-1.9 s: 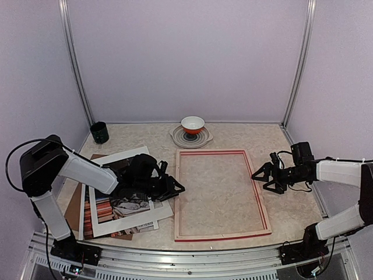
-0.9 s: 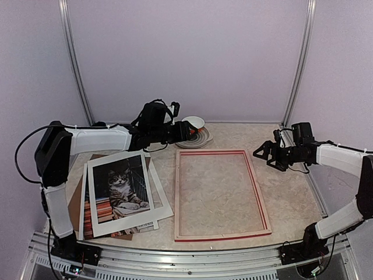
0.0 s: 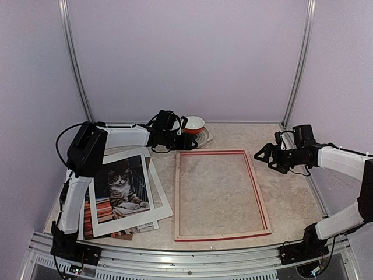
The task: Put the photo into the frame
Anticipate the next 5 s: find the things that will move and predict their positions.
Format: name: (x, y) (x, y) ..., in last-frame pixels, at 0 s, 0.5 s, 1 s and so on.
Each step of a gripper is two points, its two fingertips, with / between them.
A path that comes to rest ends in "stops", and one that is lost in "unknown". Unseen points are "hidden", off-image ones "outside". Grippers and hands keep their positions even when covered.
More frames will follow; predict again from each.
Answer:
robot's right gripper: (255, 157)/(268, 165) (254, 158)/(267, 167) (254, 159)/(267, 167) (253, 160)/(266, 169) (253, 160)/(266, 169) (253, 160)/(266, 168) (253, 160)/(266, 168) (253, 160)/(266, 168) (252, 160)/(266, 169) (251, 163)/(265, 172) (251, 164)/(264, 173)

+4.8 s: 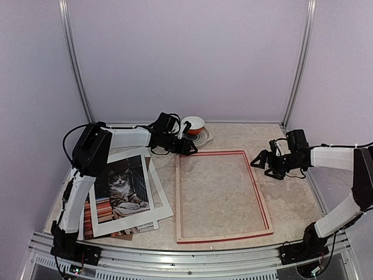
robot's left gripper: (187, 151)/(197, 152) (189, 151)/(199, 153) (190, 152)/(200, 154) (192, 154)/(201, 156) (191, 154)/(200, 156) (180, 138)/(191, 138) (172, 157)/(184, 156) (171, 163)/(184, 161) (171, 168)/(184, 162) stops
robot's right gripper: (251, 164)/(264, 173) (250, 165)/(263, 173) (249, 164)/(263, 172) (247, 167)/(260, 175) (243, 169)/(257, 176) (244, 166)/(259, 173) (245, 165)/(261, 169) (243, 172)/(258, 177) (243, 174)/(256, 178) (249, 176)/(252, 177) (249, 175)/(252, 176)

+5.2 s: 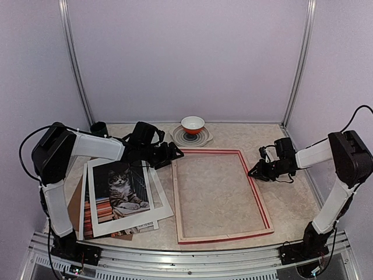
red wooden picture frame with clear pane: (216, 192) (217, 191) (218, 189) (219, 188) (220, 186) (221, 185) (220, 184) stops
robot's left gripper: (171, 163)/(183, 155) (169, 170)/(181, 162) (179, 165)/(185, 155) (188, 164)/(191, 154) (197, 161)/(197, 152) (198, 161)/(197, 154) (196, 158)/(195, 151) (196, 155)/(193, 148) (196, 155)/(193, 147) (196, 154)/(193, 145) (195, 158)/(196, 150)
robot's right gripper: (249, 174)/(251, 176) (249, 174)/(251, 175) (249, 174)/(251, 175) (249, 174)/(251, 175) (249, 174)/(251, 175) (247, 172)/(253, 177) (248, 161)/(257, 168) (241, 143)/(250, 150) (233, 141)/(245, 147) (219, 127)/(236, 130) (217, 127)/(235, 128)

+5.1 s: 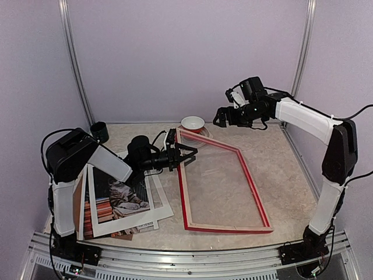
red wooden picture frame with clear pane: (219, 183) (222, 180) (220, 174) (226, 163) (226, 162) (222, 161) (217, 167) (214, 172) (210, 176) (215, 172) (216, 174)
robot's left gripper: (195, 158)/(197, 151) (200, 151)/(203, 147) (203, 139)/(203, 134) (211, 125)/(210, 119) (205, 134)/(205, 129) (194, 147)/(195, 142) (187, 153)/(187, 149) (180, 167)/(184, 162) (170, 171)/(178, 165) (163, 171)/(174, 164) (165, 141)/(177, 134)
robot's right gripper: (214, 123)/(232, 123) (203, 129)/(222, 126) (228, 148)/(246, 149) (231, 152)/(247, 157) (234, 147)/(248, 154) (237, 143)/(252, 148) (241, 157)/(257, 162) (240, 166)/(252, 171) (246, 174)/(250, 176) (254, 176)/(257, 177) (255, 178)/(259, 179)

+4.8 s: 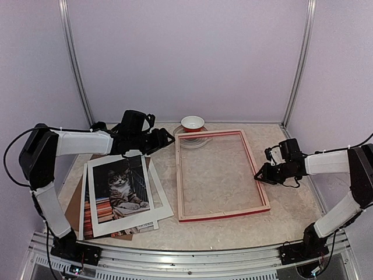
red wooden picture frame with clear pane: (216, 173) (214, 177) (212, 184) (210, 184) (209, 184) (209, 185) (207, 185) (201, 180) (199, 175) (200, 166) (201, 159)
robot's left gripper: (162, 146)/(174, 140) (166, 143)/(179, 138) (168, 142)/(181, 140) (169, 139)/(180, 141) (167, 144)/(176, 146) (170, 147)/(176, 148) (168, 150)/(176, 150) (150, 125)/(162, 120) (157, 141)/(171, 135) (141, 135)/(153, 126) (148, 161)/(157, 154)
robot's right gripper: (256, 177)/(259, 178) (254, 180)/(257, 180) (252, 185)/(255, 185) (250, 185)/(253, 185) (250, 184)/(253, 184) (250, 183)/(253, 183) (248, 184)/(251, 184) (243, 183)/(245, 183) (238, 184)/(240, 186) (238, 179)/(238, 181) (238, 176)/(239, 178)

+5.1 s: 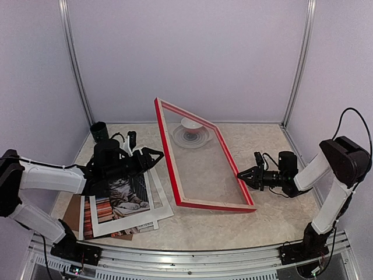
red wooden picture frame with clear pane: (201, 159) (201, 154) (202, 153) (202, 149) (202, 152) (201, 154) (201, 156) (202, 161) (205, 167) (208, 173) (223, 174)
robot's left gripper: (154, 161)/(163, 155) (192, 185)/(196, 182) (215, 187)/(215, 186) (218, 194)/(219, 192) (221, 196)/(224, 194) (222, 194)/(225, 192) (216, 197)/(220, 194) (211, 202)/(215, 199) (191, 203)/(199, 201) (176, 198)/(188, 196) (168, 193)/(181, 191)
robot's right gripper: (238, 175)/(239, 177) (238, 169)/(239, 171) (239, 168)/(239, 170) (239, 166)/(239, 168) (237, 171)/(238, 173) (237, 177)/(238, 181) (237, 176)/(238, 180) (239, 179)/(240, 183) (244, 182)/(245, 185) (249, 182)/(251, 185) (264, 182)/(266, 184)

